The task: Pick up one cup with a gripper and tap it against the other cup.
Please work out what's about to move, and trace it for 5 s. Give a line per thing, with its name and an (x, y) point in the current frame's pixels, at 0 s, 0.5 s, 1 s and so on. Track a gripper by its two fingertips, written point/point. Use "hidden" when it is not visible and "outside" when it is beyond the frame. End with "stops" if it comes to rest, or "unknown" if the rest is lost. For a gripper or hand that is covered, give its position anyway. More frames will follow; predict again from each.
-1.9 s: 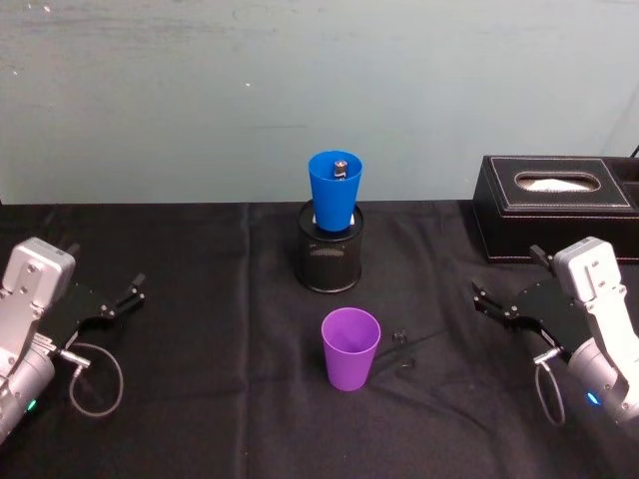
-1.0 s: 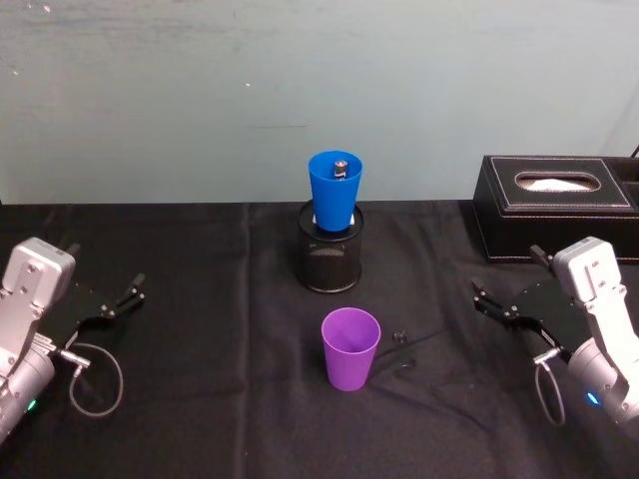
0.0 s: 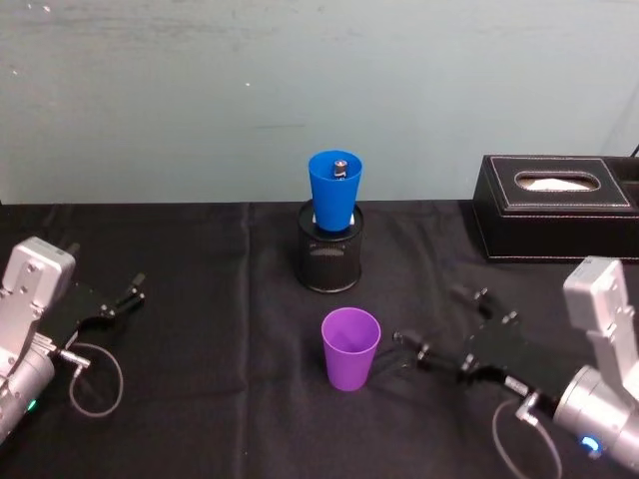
purple cup: (350, 348) (350, 348) (350, 348) (350, 348) (350, 348) (350, 348) (351, 314) (351, 279) (352, 258) stops
robot's right gripper: (411, 335)/(455, 291) (370, 382)/(409, 335) (352, 375)/(391, 329) (328, 363)/(366, 318) (319, 353)/(358, 309) (321, 348)/(355, 312) (322, 321)/(352, 287) (323, 259)/(356, 226) (321, 253)/(354, 220) stops

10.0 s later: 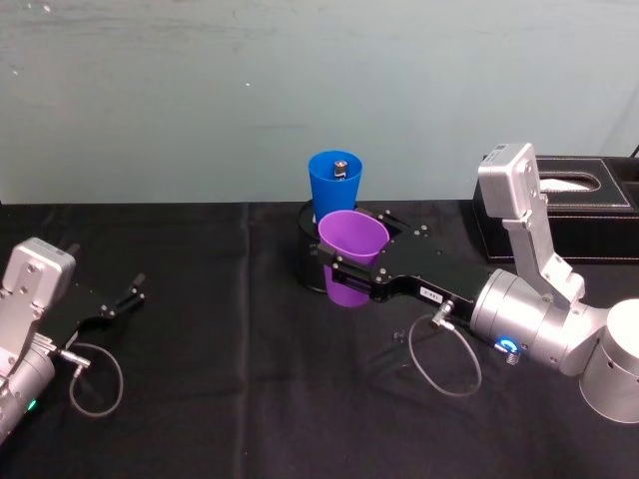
purple cup: (352, 257) (352, 257) (352, 257) (352, 257) (352, 257) (352, 257) (353, 255) (353, 240) (348, 222) (348, 201) (345, 191)
robot's right gripper: (321, 252)/(354, 219) (321, 252)/(354, 219) (321, 252)/(354, 219) (321, 252)/(354, 219) (321, 252)/(354, 219) (321, 252)/(354, 219) (325, 250)/(357, 220) (328, 233)/(360, 207) (320, 215)/(353, 189) (321, 192)/(355, 168) (316, 181)/(350, 158)

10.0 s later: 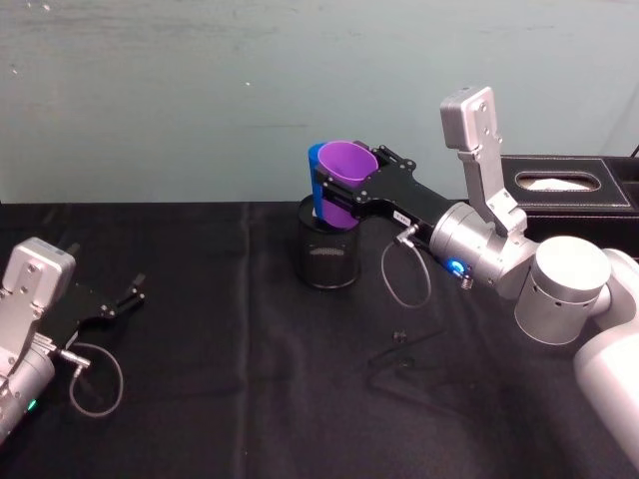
purple cup: (345, 183) (345, 183) (345, 183) (345, 183) (345, 183) (345, 183) (344, 196) (349, 237) (350, 297) (352, 317) (353, 329)
robot's right gripper: (318, 173)/(353, 150) (318, 173)/(353, 150) (318, 173)/(353, 150) (318, 173)/(353, 150) (318, 173)/(353, 150) (318, 173)/(353, 150) (313, 185)/(349, 161) (322, 231)/(357, 204) (322, 298)/(356, 267) (323, 323)/(357, 293) (326, 326)/(360, 296)

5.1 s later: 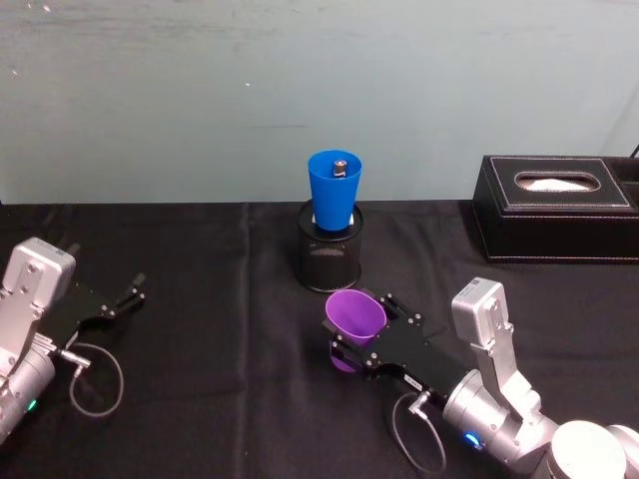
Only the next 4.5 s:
robot's right gripper: (326, 326)/(360, 297) (326, 330)/(360, 301) (326, 330)/(360, 301) (319, 326)/(366, 287) (365, 264)/(421, 235) (428, 266)/(489, 253) (428, 272)/(487, 262) stops

